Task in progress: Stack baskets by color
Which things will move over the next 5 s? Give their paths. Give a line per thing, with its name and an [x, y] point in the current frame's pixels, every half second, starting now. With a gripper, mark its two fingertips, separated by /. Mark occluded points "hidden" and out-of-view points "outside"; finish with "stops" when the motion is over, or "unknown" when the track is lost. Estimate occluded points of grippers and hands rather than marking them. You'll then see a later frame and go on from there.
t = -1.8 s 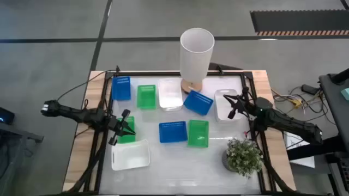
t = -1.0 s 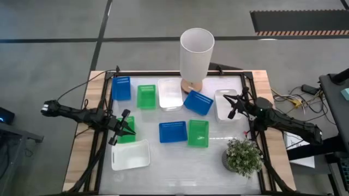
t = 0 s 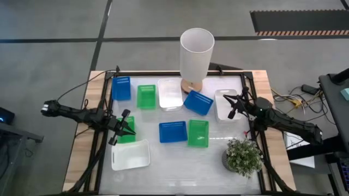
robot's left gripper: [136, 135]/[136, 135] [136, 134]/[136, 134] [131, 129]/[131, 129] [131, 129]/[131, 129] [127, 127]/[127, 127] [127, 124]/[127, 125] [131, 126]/[131, 127] [128, 125]/[128, 125] [126, 124]/[126, 125] [129, 124]/[129, 124] [131, 124]/[131, 124]
robot's right gripper: [222, 97]/[222, 97] [222, 96]/[222, 96] [222, 95]/[222, 95] [221, 98]/[221, 97] [222, 95]/[222, 94] [228, 95]/[228, 95] [220, 93]/[220, 93] [205, 103]/[205, 103] [191, 112]/[191, 112] [180, 117]/[180, 117] [177, 122]/[177, 120]

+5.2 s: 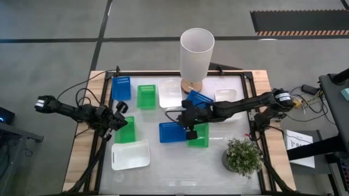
blue perforated basket: [173, 132] [173, 132] [173, 132] [172, 132] [171, 131] [172, 129] [181, 117] [189, 106] [194, 100] [197, 101] [198, 101]
robot's right gripper: [176, 124]/[175, 120] [174, 124]/[173, 116] [174, 127]/[174, 121] [171, 124]/[171, 119] [171, 122]/[171, 122] [171, 121]/[171, 121] [188, 101]/[188, 101] [198, 90]/[198, 90] [196, 92]/[198, 90] [189, 90]/[190, 89] [184, 92]/[184, 92]

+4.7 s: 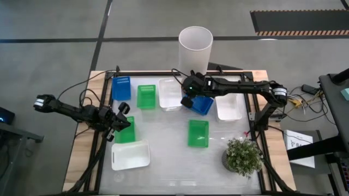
robot's left gripper: [133, 125]/[133, 126] [133, 125]/[133, 126] [134, 126]/[134, 126] [143, 120]/[143, 120] [153, 120]/[153, 120] [162, 125]/[162, 126] [162, 127]/[162, 127] [160, 130]/[160, 130] [160, 130]/[160, 130] [159, 126]/[159, 127] [150, 102]/[151, 109]
robot's right gripper: [185, 90]/[185, 89] [185, 94]/[185, 94] [184, 102]/[184, 102] [188, 115]/[188, 115] [192, 112]/[192, 112] [196, 110]/[196, 110] [199, 111]/[199, 111] [206, 109]/[206, 109] [212, 109]/[212, 109] stops

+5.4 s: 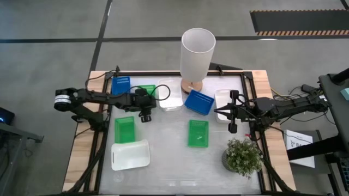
green plastic basket: [146, 96] [146, 96] [146, 96] [151, 106] [147, 127] [132, 136] [127, 131] [123, 126] stops
robot's left gripper: [149, 102]/[150, 108] [149, 106]/[149, 106] [152, 107]/[152, 107] [156, 115]/[156, 116] [153, 143]/[153, 143] [123, 149]/[123, 149] [126, 140]/[126, 140] [126, 135]/[126, 135] [126, 133]/[127, 136] [127, 136]/[127, 140] [129, 124]/[132, 125]

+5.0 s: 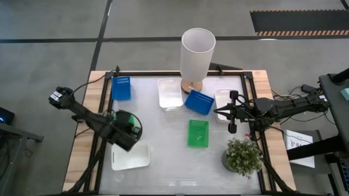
robot's left gripper: [129, 124]/[132, 125] [130, 123]/[135, 125] [131, 122]/[135, 123] [133, 123]/[133, 123] [129, 127]/[129, 127] [129, 125]/[129, 125] [127, 125]/[132, 127] [133, 122]/[139, 125] [144, 120]/[148, 125] [145, 115]/[148, 121] [147, 120]/[149, 127]
robot's right gripper: [214, 111]/[214, 111] [213, 111]/[213, 111] [213, 109]/[213, 109] [213, 109]/[213, 109] [213, 109]/[213, 109] [213, 109]/[213, 109] [213, 110]/[213, 110] [213, 110]/[213, 110] [213, 110]/[213, 110] [198, 114]/[198, 114] [191, 117]/[191, 117]

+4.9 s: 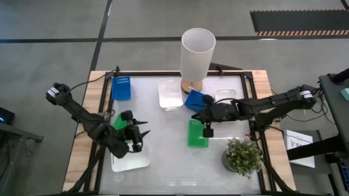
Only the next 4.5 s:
blue perforated basket: [121, 88] [121, 88] [121, 88] [119, 88] [121, 83] [143, 105] [153, 117] [158, 121] [160, 122] [166, 112]
robot's left gripper: [148, 123]/[150, 130] [131, 96]/[136, 99] [130, 94]/[133, 96] [127, 95]/[130, 97] [127, 94]/[127, 94] [145, 122]/[145, 122] [151, 131]/[151, 131] [153, 137]/[153, 138] [156, 138]/[156, 139] [154, 125]/[154, 132]
robot's right gripper: [191, 117]/[191, 117] [192, 119]/[192, 119] [193, 119]/[193, 119] [193, 119]/[193, 119] [190, 120]/[190, 120] [179, 122]/[178, 116] [163, 133]/[159, 125] [162, 130]/[158, 123] [163, 131]/[163, 131] [169, 123]/[169, 123]

